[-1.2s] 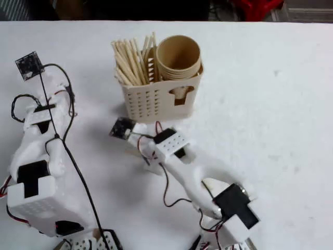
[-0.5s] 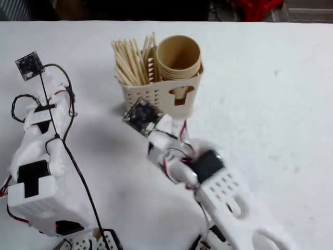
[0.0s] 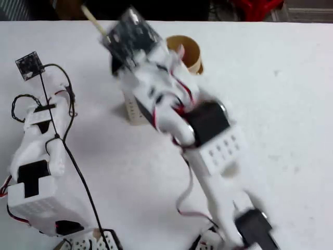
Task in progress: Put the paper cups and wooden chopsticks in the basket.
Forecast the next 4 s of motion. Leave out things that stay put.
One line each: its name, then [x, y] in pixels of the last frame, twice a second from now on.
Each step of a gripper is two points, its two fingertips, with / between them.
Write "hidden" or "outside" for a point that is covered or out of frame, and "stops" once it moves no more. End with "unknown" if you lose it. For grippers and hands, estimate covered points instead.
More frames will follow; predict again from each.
wooden chopstick: [116, 48] [128, 63] stops
left gripper: [68, 102]/[61, 103] [68, 102]/[61, 103] [68, 102]/[61, 103] [68, 101]/[61, 103] [68, 101]/[61, 103] [70, 104]/[62, 106] [69, 111]/[61, 113] [67, 118]/[60, 120] [66, 124]/[58, 126]
right gripper: [125, 66]/[130, 61] [130, 52]/[141, 43] [150, 47]/[162, 40] [204, 65]/[214, 62] [257, 83]/[265, 84] [247, 129]/[255, 129] [234, 156]/[241, 156] [229, 171]/[236, 170] [225, 183]/[232, 182]

